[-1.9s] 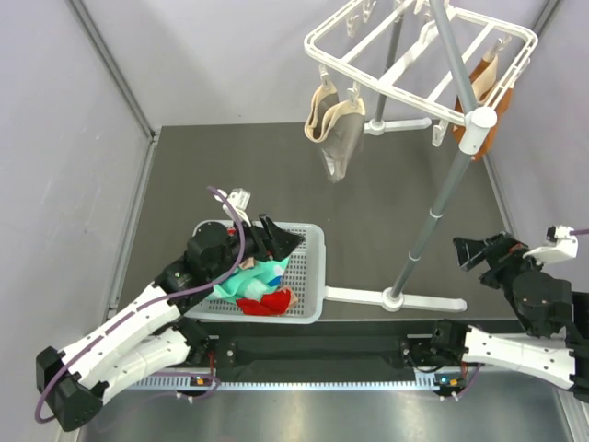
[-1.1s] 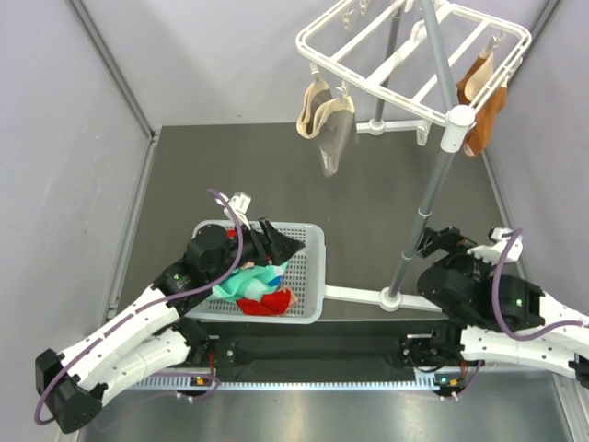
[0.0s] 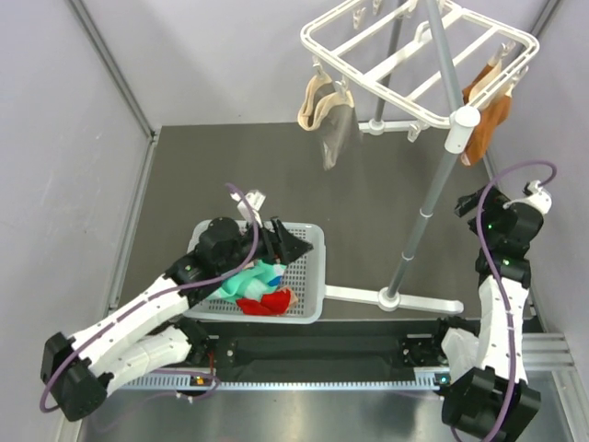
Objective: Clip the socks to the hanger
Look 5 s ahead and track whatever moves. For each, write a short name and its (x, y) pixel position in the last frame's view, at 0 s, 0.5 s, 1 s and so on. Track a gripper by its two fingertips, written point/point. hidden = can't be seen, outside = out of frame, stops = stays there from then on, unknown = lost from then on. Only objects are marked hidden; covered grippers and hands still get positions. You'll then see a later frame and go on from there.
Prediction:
white clip hanger: (420, 52) (417, 52) (417, 52) (417, 51) (417, 51) (417, 50) (418, 47) (414, 37) (412, 43) stops
robot's left gripper: (294, 244)/(312, 246) (344, 181)/(353, 187) (380, 134)/(387, 145) (400, 133)/(406, 147) (408, 127)/(415, 144) (416, 126)/(422, 139) (416, 128)/(422, 140) (379, 161)/(388, 170) (258, 210)/(278, 209) (269, 263)/(284, 261) (273, 260)/(275, 259)
robot's right gripper: (464, 199)/(489, 220) (441, 178)/(461, 183) (439, 167)/(449, 167) (436, 151)/(446, 145) (417, 138)/(431, 129) (416, 128)/(430, 120) (417, 119)/(428, 114) (426, 114)/(428, 114) (424, 125)/(426, 125) (423, 128)/(424, 128) (422, 129)/(424, 129)

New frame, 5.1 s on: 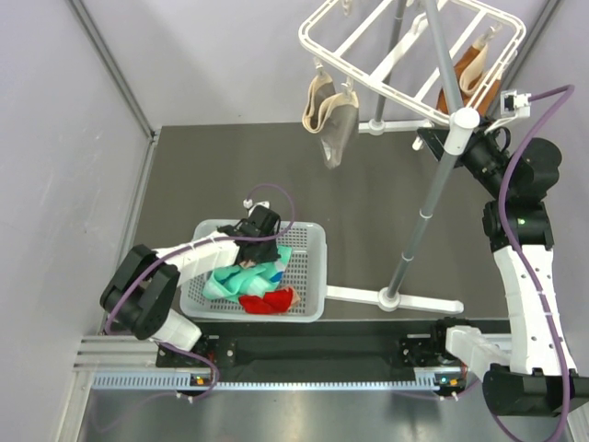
teal patterned sock: (260, 273) (265, 268) (296, 242) (345, 215) (363, 206) (366, 202) (369, 200) (368, 203) (365, 208) (371, 204) (380, 197)
red sock: (271, 301) (271, 301) (286, 301) stops
robot's left gripper: (274, 259)/(275, 259) (280, 253)/(280, 253) (300, 214)/(300, 214) (361, 185)/(361, 185) (388, 174)/(388, 174) (395, 171)/(395, 171) (398, 167)/(398, 167) (398, 166)/(398, 166) (396, 175)/(396, 175) (397, 172)/(397, 172) (402, 163)/(402, 163)

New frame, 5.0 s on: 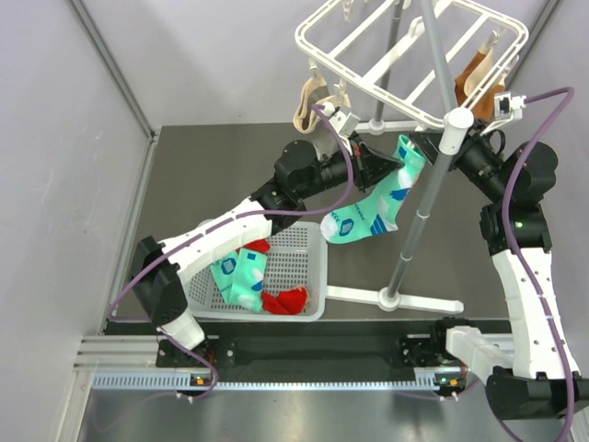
teal patterned sock: (378, 198) (400, 191) (386, 206) (398, 195) (390, 194) (387, 196) (387, 187) (387, 183) (373, 175) (366, 170) (361, 170)
robot's left gripper: (401, 163)/(401, 163) (402, 169)/(402, 169) (402, 175)/(402, 175) (403, 168)/(403, 168) (405, 161)/(405, 161) (404, 159)/(404, 159) (398, 152)/(398, 152) (392, 154)/(392, 154) (377, 148)/(377, 148) (367, 141)/(367, 141) (363, 139)/(363, 139)
robot's right gripper: (413, 133)/(414, 133) (414, 132)/(415, 131) (415, 132)/(417, 132) (415, 133)/(416, 133) (414, 134)/(415, 134) (400, 143)/(421, 141) (421, 142)/(453, 143) (443, 148)/(480, 152) (433, 145)/(456, 144) (415, 142)/(439, 136) (416, 137)/(439, 130)

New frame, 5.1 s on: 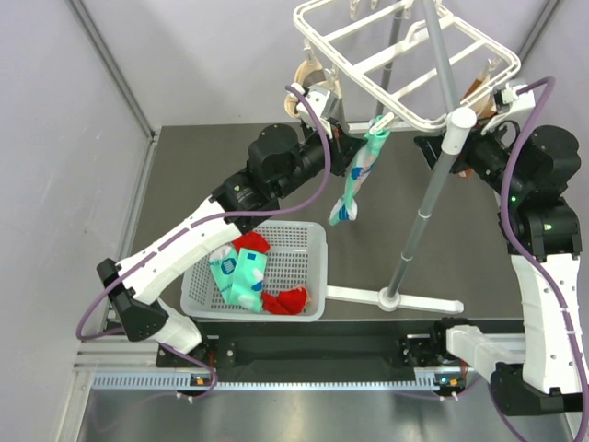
teal patterned sock: (360, 170) (361, 169) (380, 174) (380, 173) (365, 173) (370, 169) (363, 172) (369, 170) (365, 173) (373, 175) (374, 176)
white clip hanger: (407, 51) (405, 51) (403, 50) (410, 50) (430, 52) (435, 52) (425, 50) stops
robot's left gripper: (363, 139)/(363, 139) (362, 140)/(362, 140) (339, 142)/(358, 151) (375, 147)/(386, 163) (397, 152)/(409, 163) (404, 147)/(411, 152) (407, 147)/(408, 148) (403, 153)/(405, 155) stops
robot's right gripper: (417, 136)/(442, 129) (420, 132)/(433, 128) (417, 132)/(419, 132) (406, 134)/(408, 133) (402, 135)/(404, 135) (401, 137)/(403, 136) (400, 139)/(413, 137) (415, 131)/(424, 132) (407, 135)/(419, 136) (396, 138)/(407, 140) (399, 137)/(405, 139)

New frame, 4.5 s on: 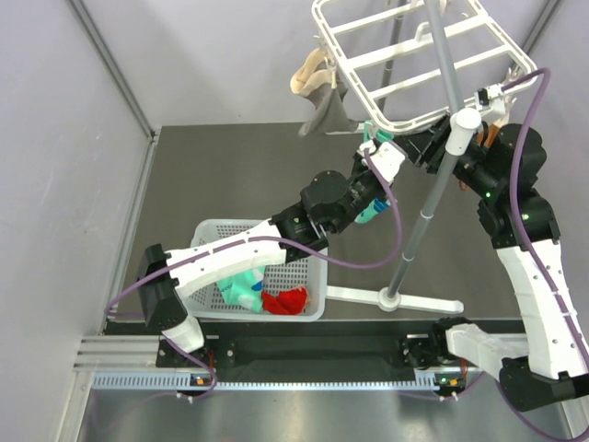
teal patterned sock: (374, 175) (374, 176) (374, 176) (371, 176) (366, 175) (369, 175) (364, 174) (367, 178) (361, 180) (370, 177) (362, 179)
teal patterned sock: (239, 278) (239, 278) (239, 278) (239, 278) (239, 278) (239, 278) (240, 278) (248, 271) (275, 250) (342, 216) (351, 210)
robot's left gripper: (399, 154)/(402, 156) (399, 154)/(401, 157) (370, 156)/(395, 176) (290, 144)/(309, 150) (257, 216)/(272, 212) (229, 246)/(250, 240) (231, 260)/(244, 256) (246, 254)/(246, 254) (288, 222)/(288, 222) (349, 189)/(349, 189) (362, 185)/(362, 185)

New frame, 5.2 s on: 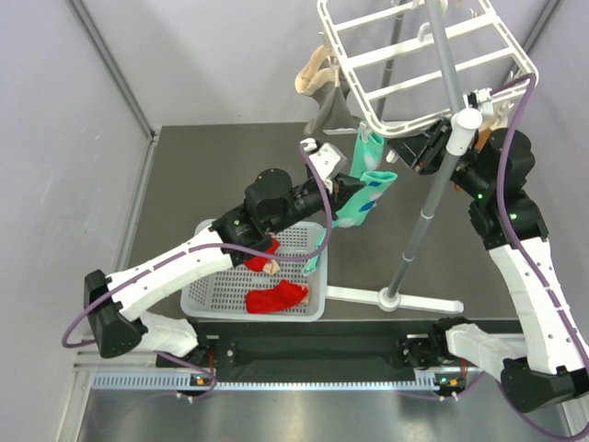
teal patterned sock: (352, 209) (354, 205) (356, 201) (358, 204) (358, 203) (357, 202) (357, 203) (359, 200) stops
robot's left gripper: (363, 183)/(363, 183) (371, 184)/(371, 184) (361, 169)/(361, 169) (366, 177)/(366, 177) (368, 175)/(368, 175) (369, 172)/(369, 172) (368, 173)/(368, 173) (370, 168)/(370, 168) (372, 171)/(372, 171) (377, 174)/(377, 174) (377, 170)/(377, 170)
robot's right gripper: (390, 140)/(395, 140) (385, 143)/(389, 142) (385, 144)/(388, 143) (385, 146)/(389, 144) (382, 151)/(386, 149) stops

